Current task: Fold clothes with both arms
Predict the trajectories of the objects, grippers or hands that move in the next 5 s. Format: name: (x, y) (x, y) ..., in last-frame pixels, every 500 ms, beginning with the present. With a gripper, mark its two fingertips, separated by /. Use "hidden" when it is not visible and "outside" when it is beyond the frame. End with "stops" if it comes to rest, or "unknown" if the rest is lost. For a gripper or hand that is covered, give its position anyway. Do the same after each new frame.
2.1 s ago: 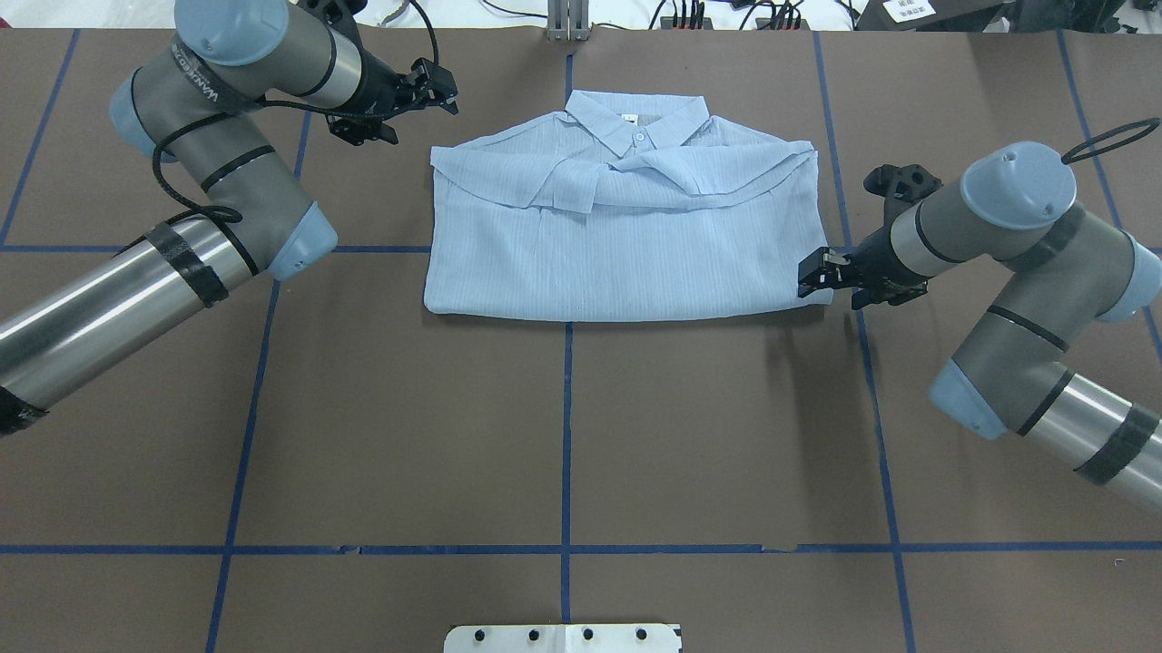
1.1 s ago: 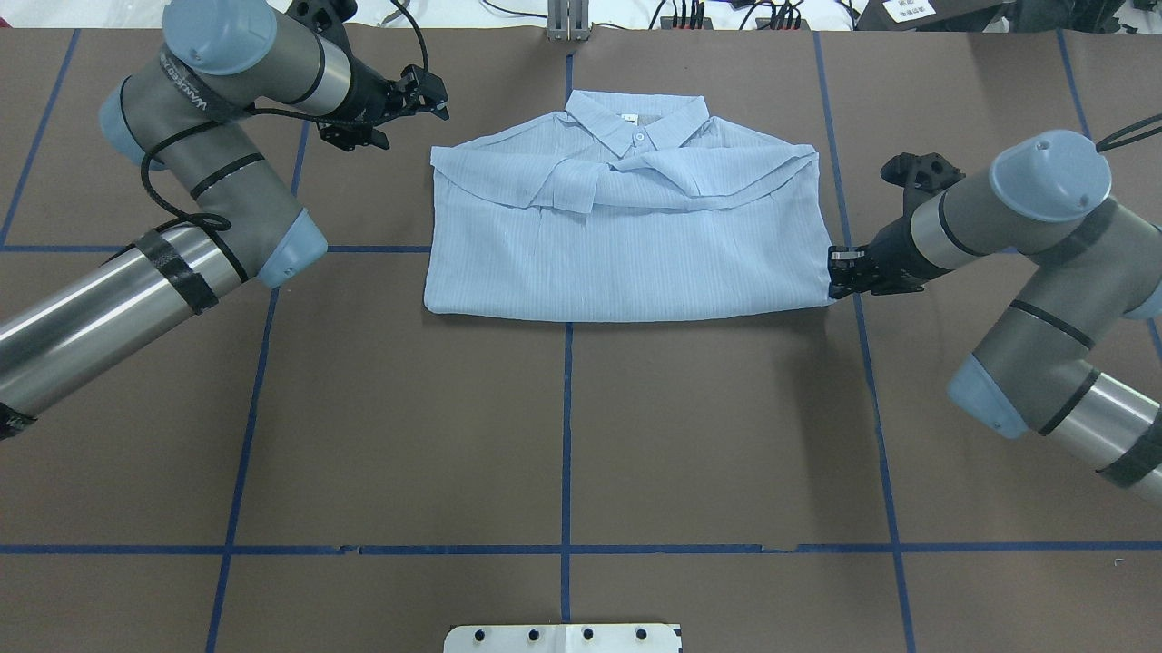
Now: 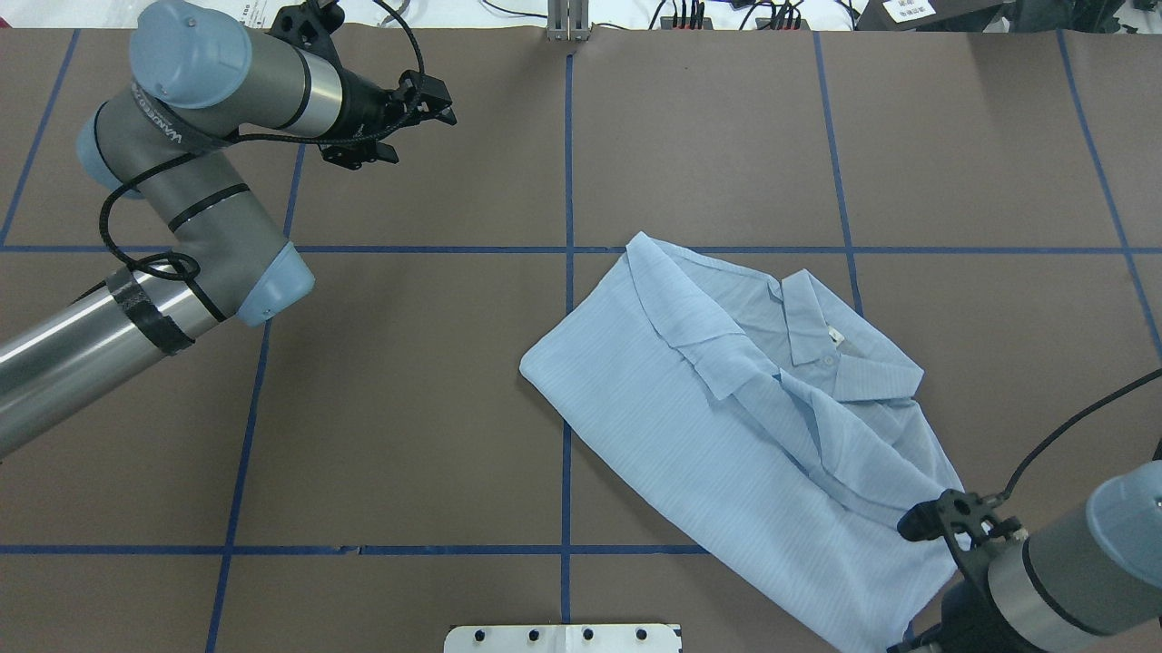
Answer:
light blue shirt: (759, 432) (764, 443) (768, 454) (772, 463) (772, 463) (772, 463) (771, 462) (767, 457) (717, 427) (669, 388) (636, 344)
robot's left gripper: (397, 154)/(451, 120) (415, 190)/(468, 157) (474, 289)/(531, 255) (503, 355)/(562, 324) (514, 381)/(566, 356) (524, 401)/(570, 381) (550, 395)/(561, 390) (549, 352)/(549, 351) (519, 272)/(520, 272) (510, 182)/(510, 182) (485, 124)/(485, 124)
robot's right gripper: outside outside (818, 499)/(883, 496) (836, 408)/(901, 414) (839, 401)/(904, 408) (841, 400)/(906, 408) (847, 389)/(912, 397) (865, 371)/(930, 382) (873, 359)/(938, 371) (873, 355)/(938, 368) (871, 348)/(936, 362)

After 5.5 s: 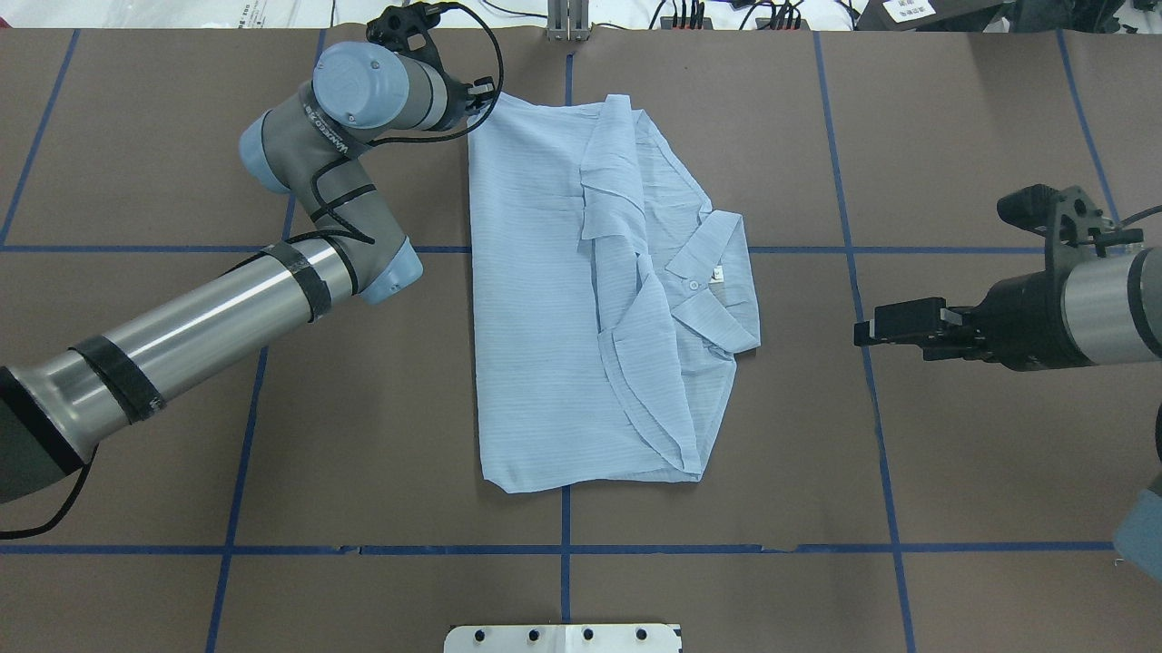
robot's left gripper: (474, 106)/(476, 105) (455, 95)/(502, 80) (412, 128)/(469, 113) (353, 170)/(413, 158) (349, 185)/(410, 173) (358, 198)/(418, 187) (368, 215)/(428, 203) (381, 225)/(440, 213) (404, 230)/(464, 217) stops
robot's right gripper: (852, 333)/(916, 347) (816, 311)/(880, 324) (723, 312)/(795, 312) (645, 371)/(715, 350) (630, 425)/(693, 392) (635, 442)/(694, 408) (644, 440)/(702, 405) (668, 423)/(726, 388) (789, 407)/(850, 370) (755, 363)/(817, 325) (650, 334)/(710, 298)

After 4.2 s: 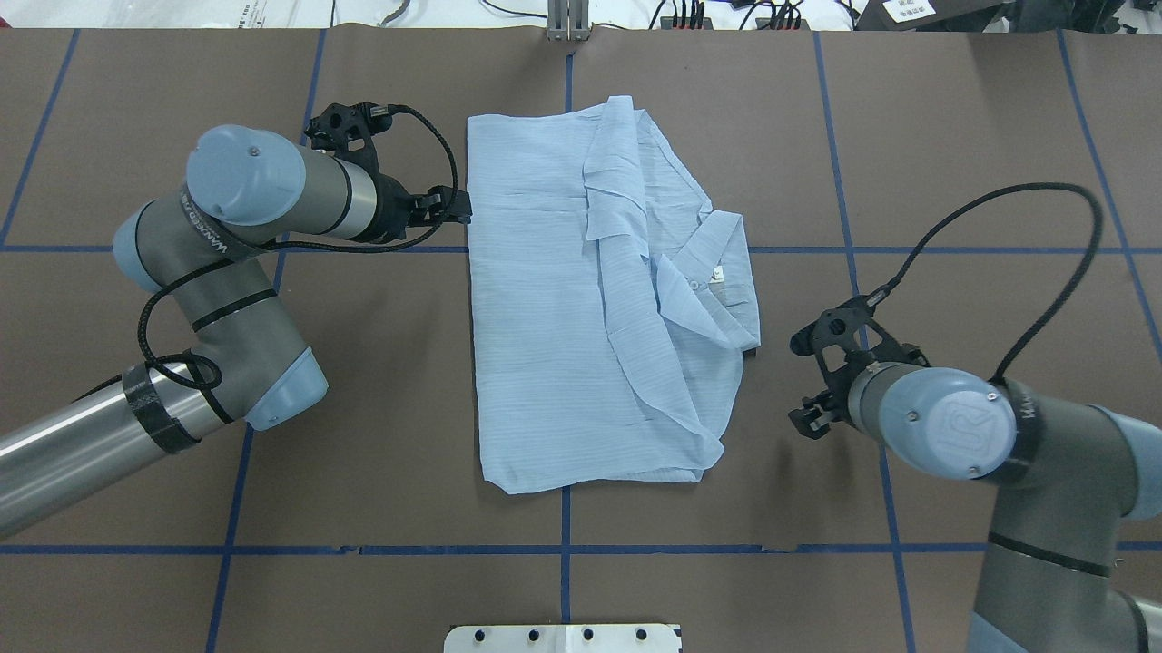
robot's right gripper: (819, 397)/(881, 358) (710, 349)/(771, 312) (633, 330)/(691, 294) (611, 331)/(666, 296) (597, 336)/(650, 301) (595, 340)/(648, 305) (602, 332)/(656, 297) (611, 335)/(666, 300) (605, 338)/(659, 304) (608, 344)/(662, 309) (615, 339)/(668, 305)

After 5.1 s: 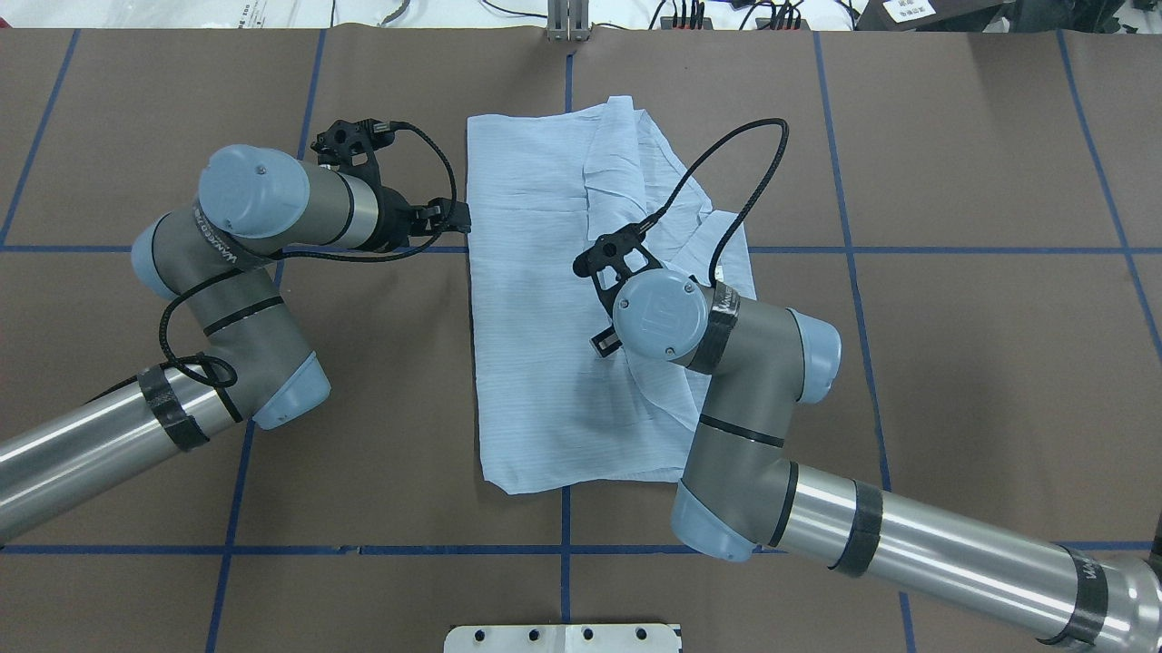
robot's left gripper: (410, 238)/(466, 226) (415, 236)/(471, 223) (420, 233)/(477, 220) (422, 234)/(479, 221) (421, 235)/(478, 222) (419, 235)/(475, 223) (418, 235)/(474, 223) (420, 235)/(476, 222) (423, 234)/(479, 222) (432, 230)/(490, 217) (442, 224)/(499, 211)
robot's right gripper: (618, 334)/(671, 300) (645, 320)/(700, 287) (702, 294)/(758, 260) (762, 266)/(819, 230) (687, 248)/(745, 214) (627, 239)/(683, 207) (617, 266)/(669, 233) (627, 271)/(679, 238) (646, 256)/(699, 224) (712, 220)/(766, 188) (759, 192)/(815, 163)

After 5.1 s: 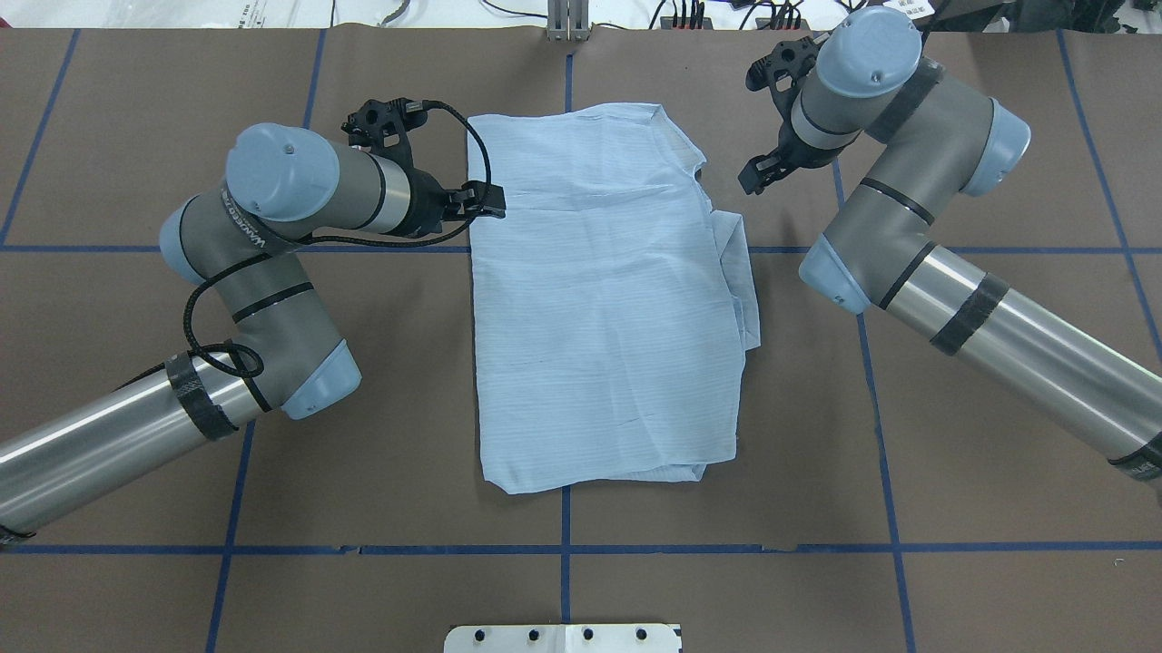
robot's left gripper: (443, 224)/(500, 210) (442, 225)/(500, 212) (427, 314)/(489, 294) (466, 479)/(530, 452) (473, 495)/(530, 470) (476, 478)/(523, 457) (488, 473)/(528, 455) (497, 468)/(526, 455) (508, 459)/(509, 458) stops
robot's right gripper: (755, 189)/(810, 161) (678, 190)/(738, 172) (697, 269)/(762, 266) (725, 311)/(792, 319) (723, 316)/(790, 325) (723, 318)/(790, 327) (724, 320)/(791, 328) (723, 322)/(790, 330) (713, 330)/(780, 338) (673, 380)/(739, 397) (649, 426)/(713, 458)

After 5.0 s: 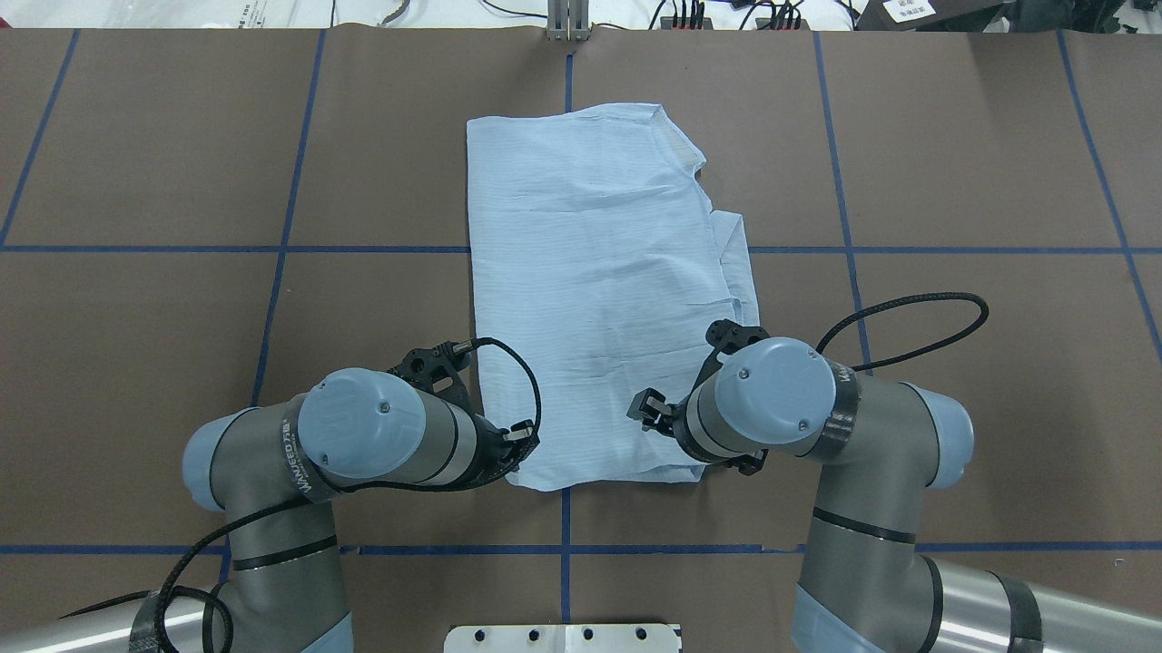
light blue shirt: (605, 298) (605, 298) (605, 298) (605, 298) (606, 302) (605, 304) (601, 339) (592, 412) (589, 414) (590, 385) (591, 364)
robot's left gripper: (512, 463)/(513, 462) (514, 463)/(515, 463) (514, 463)/(515, 463) (514, 463)/(516, 462) (514, 461)/(515, 460) (510, 455)/(512, 455) (494, 476)/(495, 475) (462, 547)/(464, 546) (445, 578)/(447, 577) (457, 469)/(458, 468) (450, 360)/(451, 360)
robot's right gripper: (649, 426)/(713, 457) (652, 443)/(712, 483) (651, 452)/(709, 491) (657, 459)/(699, 488) (670, 471)/(676, 475) (663, 464)/(664, 465) (647, 485)/(649, 486) (628, 578)/(630, 579) (639, 566)/(640, 567) (656, 439)/(658, 440) (654, 349)/(656, 350)

